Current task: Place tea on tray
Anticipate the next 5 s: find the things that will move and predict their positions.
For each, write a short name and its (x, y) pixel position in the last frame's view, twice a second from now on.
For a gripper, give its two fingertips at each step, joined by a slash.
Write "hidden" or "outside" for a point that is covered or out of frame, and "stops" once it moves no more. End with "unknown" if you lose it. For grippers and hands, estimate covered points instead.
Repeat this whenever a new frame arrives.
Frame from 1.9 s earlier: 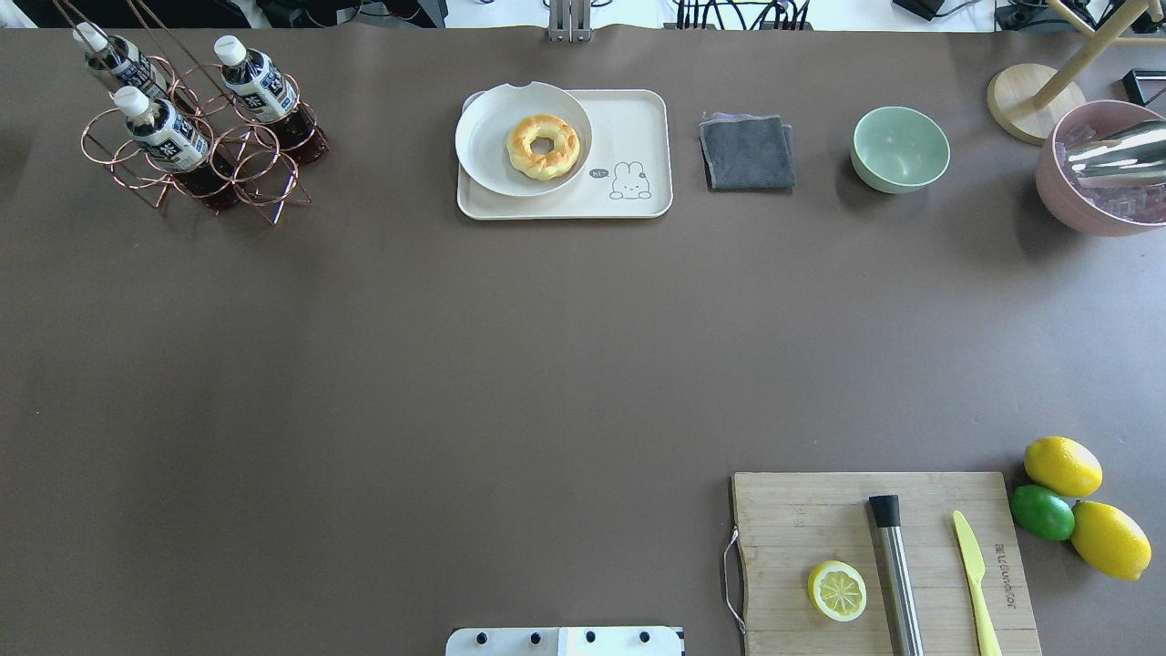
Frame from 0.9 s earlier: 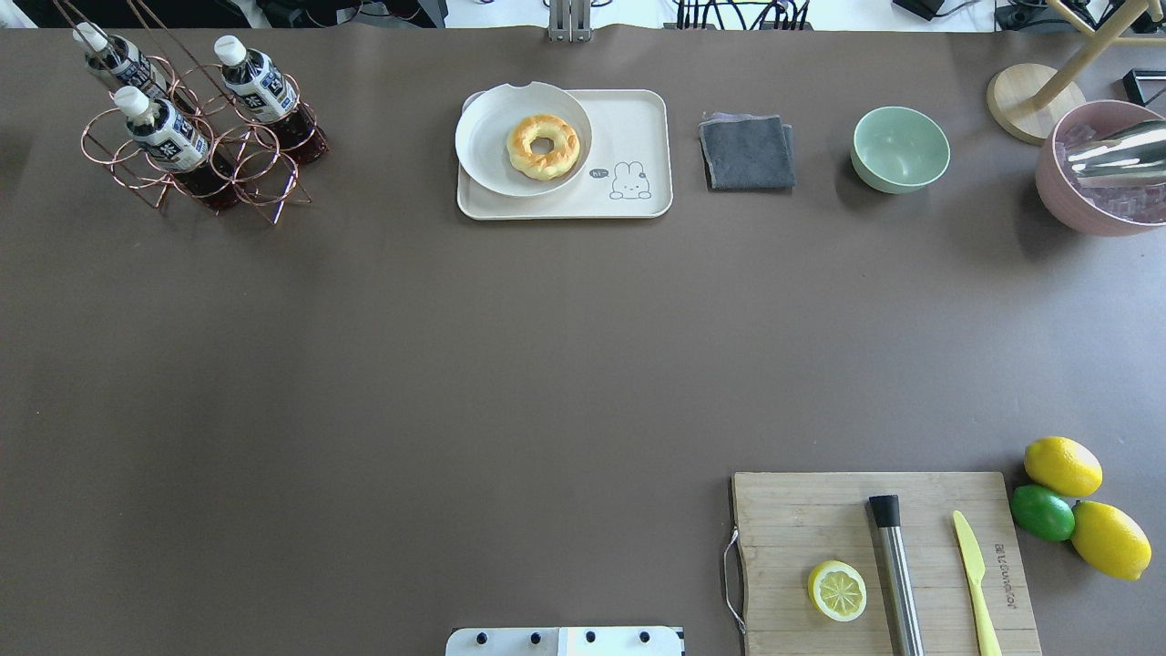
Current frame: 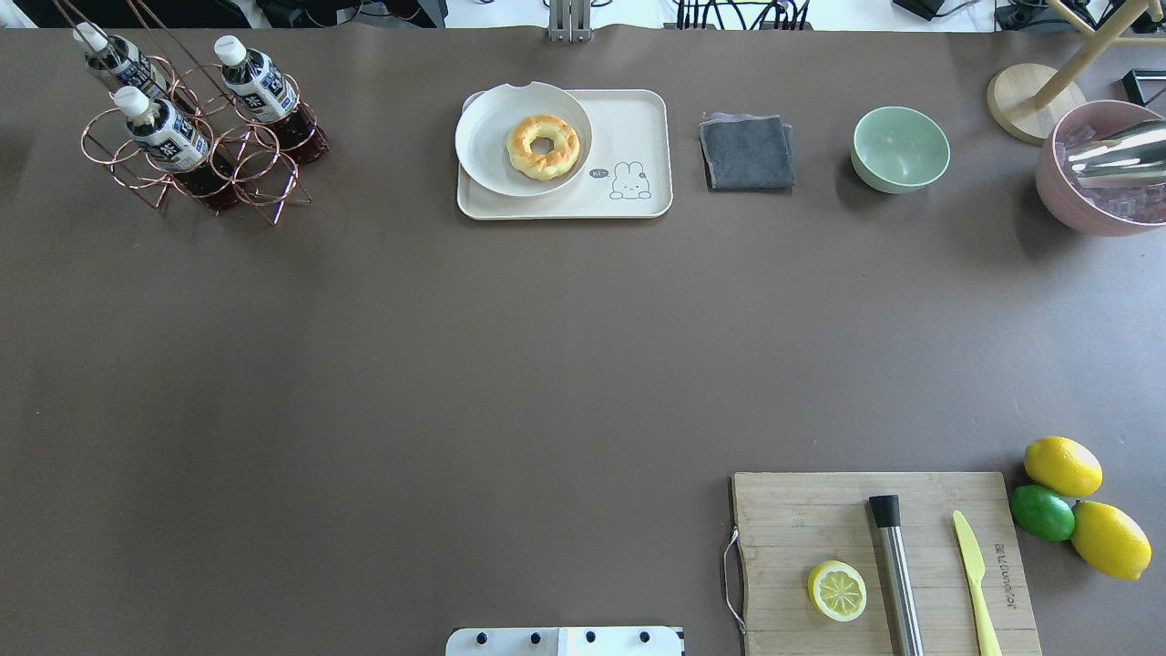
robot's left gripper: outside outside outside outside outside outside outside outside/(61, 106) (15, 76)/(90, 94) (76, 95)/(151, 107) (101, 93)/(168, 104)

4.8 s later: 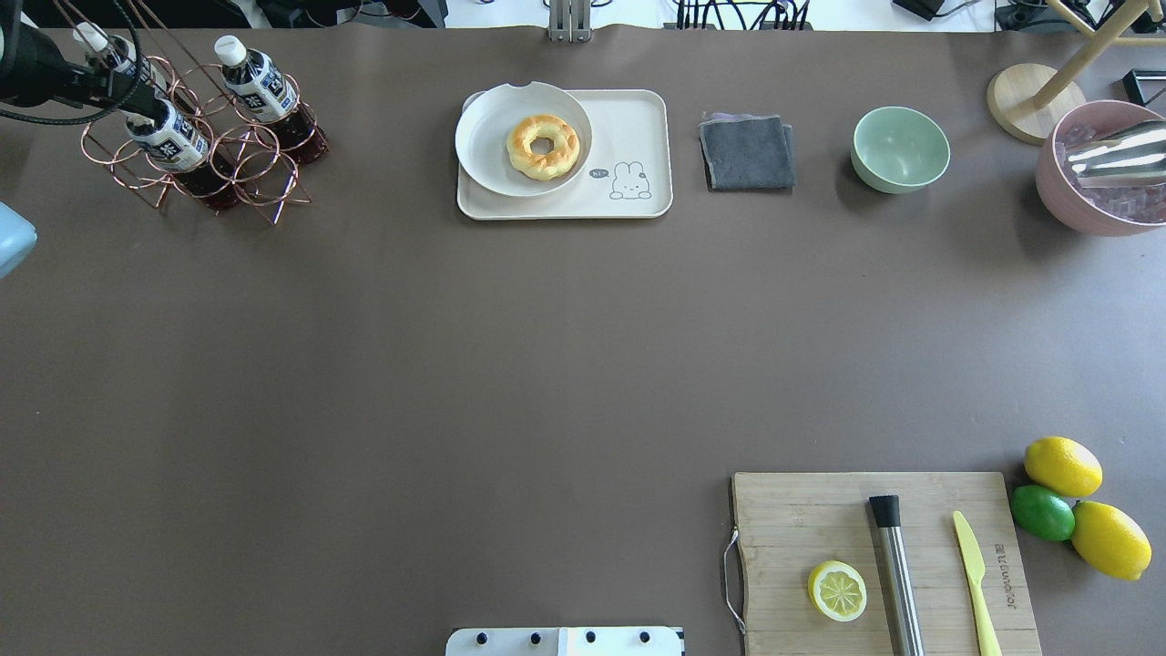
dark tea bottle with white cap: (180, 151) (180, 151) (180, 151) (180, 151) (179, 149) (162, 123) (123, 83) (78, 60) (86, 83) (183, 141) (318, 184)
robot's left gripper: (93, 96)/(163, 108) (123, 87)/(171, 96) (130, 90)/(165, 96) (120, 94)/(156, 100) (123, 98)/(149, 103) (105, 60)/(131, 63) (52, 4)/(80, 8) outside outside (89, 57)/(122, 58) (230, 85)/(266, 86)

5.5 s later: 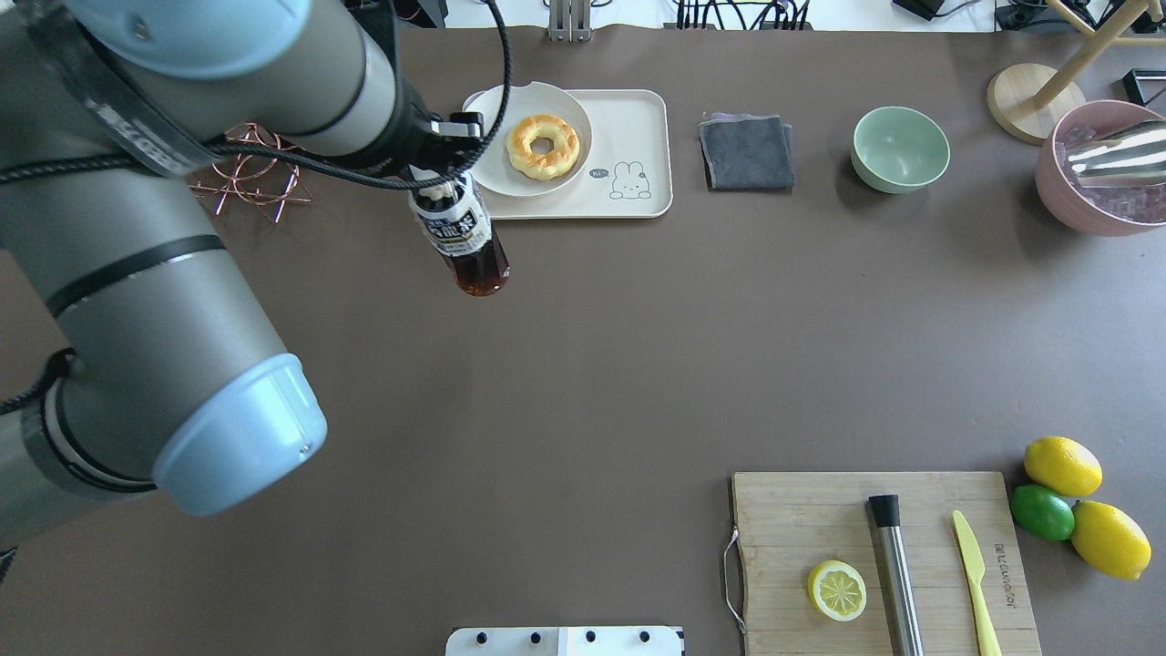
dark tea bottle with white cap: (457, 230) (535, 282) (567, 300) (568, 311) (568, 320) stops
robot's left gripper: (412, 167)/(446, 166) (507, 231)/(540, 230) (543, 254)/(575, 255) (551, 281)/(581, 283) (546, 287)/(578, 290) (522, 286)/(600, 291) (504, 276)/(589, 282) (440, 226)/(524, 229) (232, 195)/(309, 207) outside/(64, 170) outside
robot's right gripper: outside outside outside outside outside outside outside outside outside (1140, 173)/outside (954, 160)/(1030, 169)

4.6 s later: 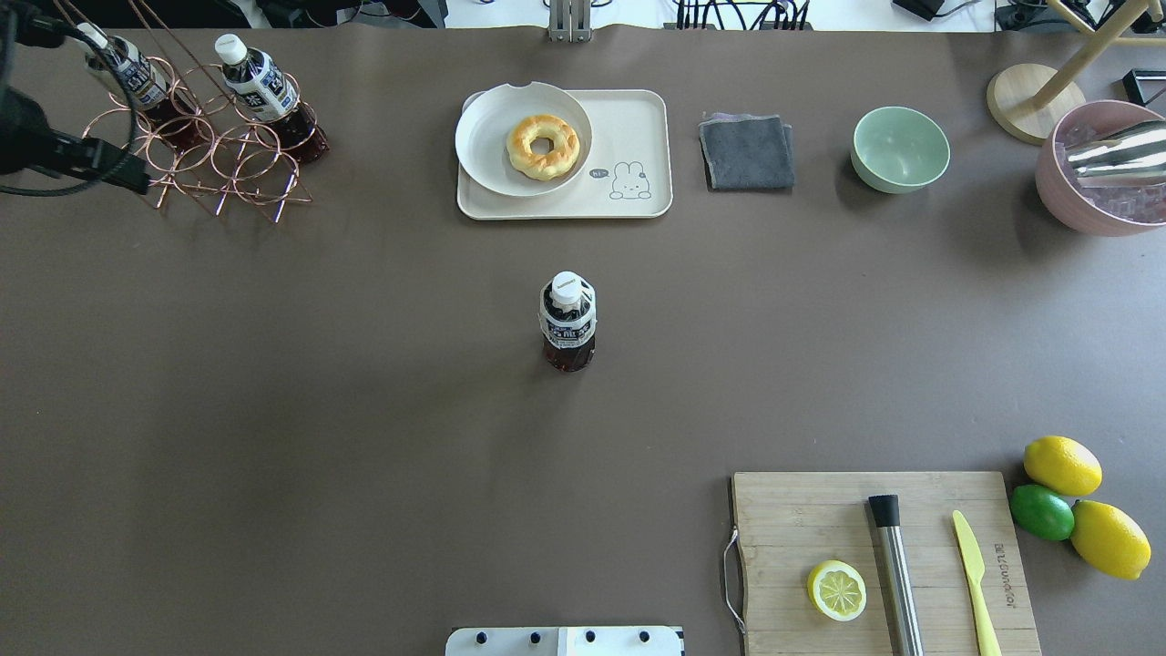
dark tea bottle with white cap: (568, 323) (568, 323) (568, 323) (568, 323) (568, 323) (568, 323) (568, 323) (568, 323) (567, 323) (567, 319) (589, 246)
robot's left gripper: outside/(27, 164) outside outside outside outside outside outside outside outside stops
robot's right gripper: (1117, 166)/outside (911, 162)/(988, 171) (720, 182)/(808, 191) (605, 236)/(696, 247) (543, 266)/(633, 277) (538, 265)/(625, 273) (530, 284)/(614, 290) (537, 286)/(595, 290) (540, 286)/(586, 289) (552, 277)/(582, 279) (578, 182)/(610, 186)

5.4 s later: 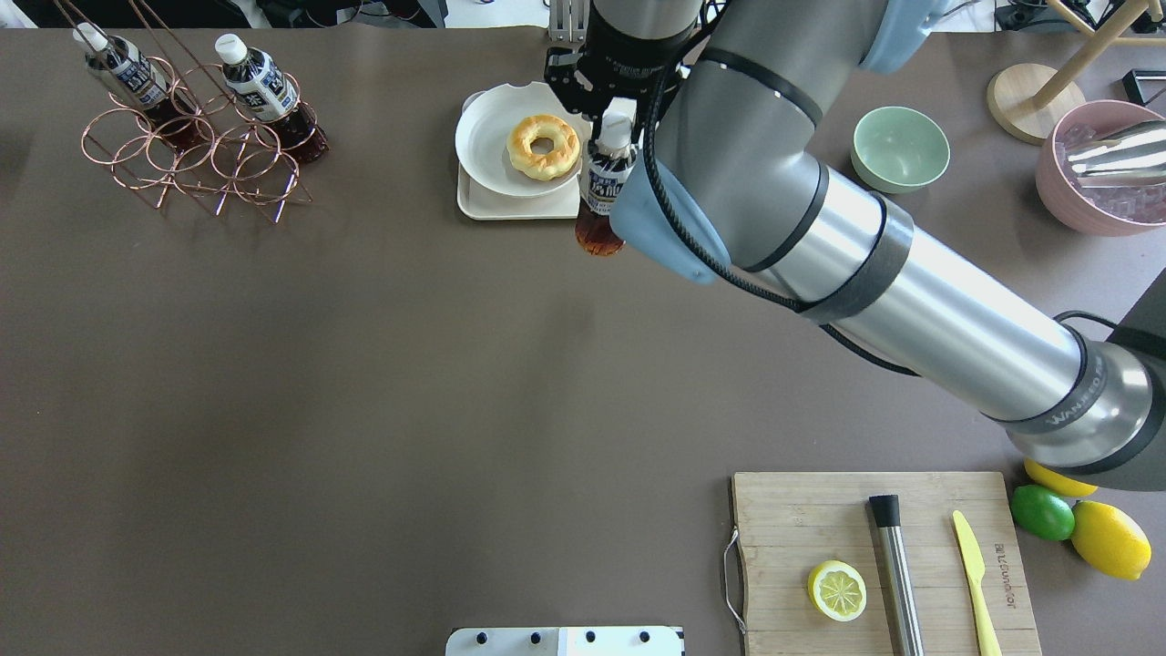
dark tea bottle with white cap: (609, 180) (663, 104) (667, 74) (643, 98) (642, 108) stops
robot's right gripper: (627, 78)/(659, 80) (668, 16)/(697, 17) (638, 33)/(665, 35) (629, 58)/(656, 59) (630, 60)/(657, 61) (604, 35)/(676, 40) (647, 30)/(733, 36) (892, 120)/(980, 105) outside outside outside

